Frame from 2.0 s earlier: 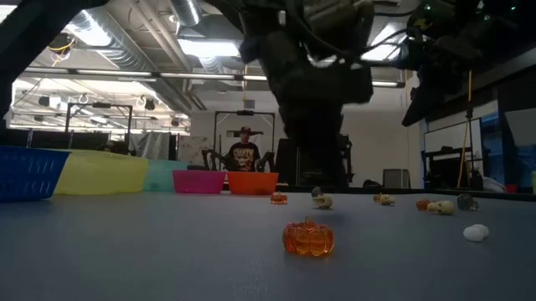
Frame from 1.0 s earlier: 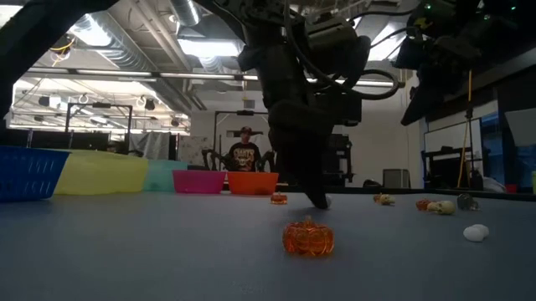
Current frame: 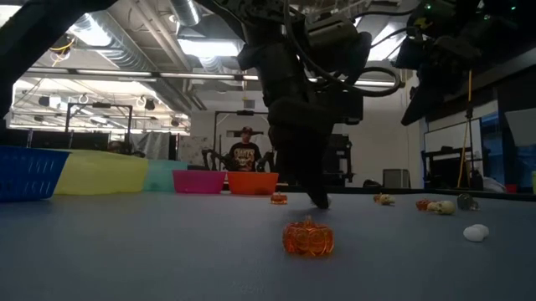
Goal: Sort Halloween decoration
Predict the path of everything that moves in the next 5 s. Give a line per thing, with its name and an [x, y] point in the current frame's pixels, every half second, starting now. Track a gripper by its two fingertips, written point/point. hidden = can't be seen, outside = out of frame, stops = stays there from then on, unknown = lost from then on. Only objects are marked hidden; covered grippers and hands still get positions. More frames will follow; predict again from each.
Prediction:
small beige skull: [321, 201] [321, 201] [322, 158] hidden hidden hidden hidden hidden hidden hidden hidden
robot's left gripper: [323, 203]/[323, 204] [323, 203]/[323, 204] [326, 160]/[327, 160] [281, 86]/[280, 82] [210, 49]/[207, 45] [73, 85]/[72, 83] outside outside [2, 146]/[7, 149] [16, 148]/[22, 149] [20, 149]/[27, 149]
robot's right gripper: [407, 116]/[403, 124] [407, 116]/[403, 124] [407, 116]/[403, 124] [407, 116]/[403, 124] [408, 117]/[405, 125] [408, 117]/[405, 125] [408, 117]/[405, 125] [403, 114]/[400, 122] [395, 108]/[392, 117] [384, 109]/[386, 119] [381, 150]/[389, 156]

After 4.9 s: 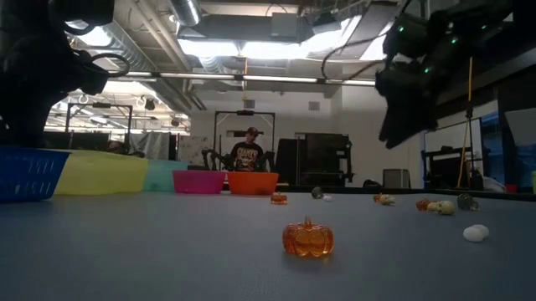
translucent orange pumpkin: [379, 198] [379, 198] [379, 198] [379, 198] [379, 198] [379, 198] [379, 198] [379, 198] hidden [275, 72] [259, 17]
robot's left gripper: [20, 149]/[27, 149] [28, 149]/[35, 150] [32, 149]/[39, 149] [32, 149]/[39, 149] [33, 149]/[40, 149] [34, 149]/[41, 149] [34, 149]/[41, 149] [55, 149]/[63, 146] [161, 108]/[165, 94] [224, 28]/[222, 18] outside
robot's right gripper: [381, 141]/[388, 148] [368, 165]/[377, 167] [375, 187]/[384, 187] [376, 191]/[385, 190] [374, 203]/[383, 202] [376, 206]/[384, 205] [378, 207]/[383, 206] [363, 196]/[368, 197] [321, 154]/[326, 158] [263, 50]/[263, 64] [255, 5]/[253, 21]

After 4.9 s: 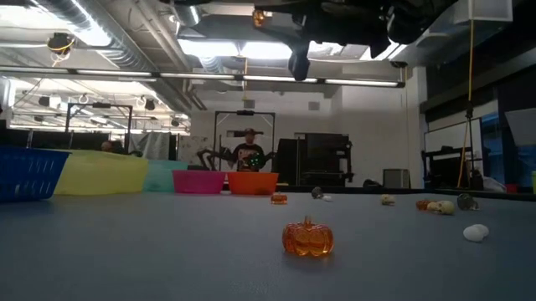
robot's left gripper: outside [253, 10]/[257, 9] [256, 8]/[261, 7] [249, 12]/[255, 12] [256, 10]/[262, 9] [257, 16]/[263, 15] [257, 17]/[263, 16] [258, 17]/[262, 17] [258, 17]/[261, 17] [259, 17]/[261, 17] [259, 13]/[262, 13]

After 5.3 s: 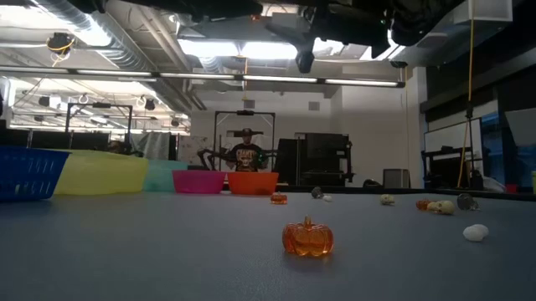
translucent orange pumpkin: [255, 13] [248, 4] hidden hidden hidden hidden hidden hidden hidden hidden hidden
robot's left gripper: [258, 9]/[261, 7] outside [219, 2]/outside outside outside outside outside outside outside [184, 76]/[192, 57] [276, 72]/[282, 62]
robot's right gripper: outside/[265, 25] [273, 4]/[268, 31] [273, 19]/[270, 47] [273, 20]/[270, 47] [273, 20]/[270, 47] [273, 22]/[271, 50] [273, 23]/[271, 50] [273, 22]/[271, 50] [273, 23]/[271, 50] [275, 19]/[271, 47] outside/[285, 15]

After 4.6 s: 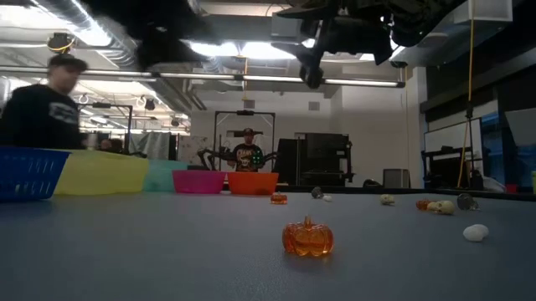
translucent orange pumpkin: [279, 199] [279, 199] [279, 199] [279, 199] [279, 199] [279, 199] hidden hidden hidden [292, 122] hidden
robot's left gripper: [212, 62]/[219, 45] [284, 92]/[290, 83] [284, 178]/[290, 180] [280, 182]/[289, 182] [279, 186]/[287, 185] [275, 207]/[284, 208] [276, 208]/[281, 209] [277, 207]/[281, 208] [288, 189]/[293, 188] [291, 128]/[295, 124] [142, 35]/[136, 14]
robot's right gripper: [277, 15]/[273, 44] outside/[289, 10] [307, 17]/[300, 42] [303, 64]/[304, 82] stops

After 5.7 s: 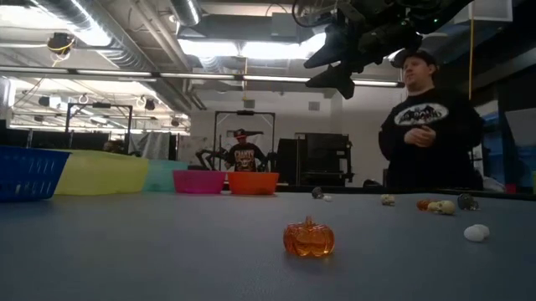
robot's right gripper: [305, 67]/[306, 85] [305, 67]/[306, 85] [305, 68]/[306, 85] [305, 68]/[306, 85] [305, 77]/[307, 90] [303, 130]/[305, 136] [314, 180]/[312, 179] [318, 200]/[316, 198] stops

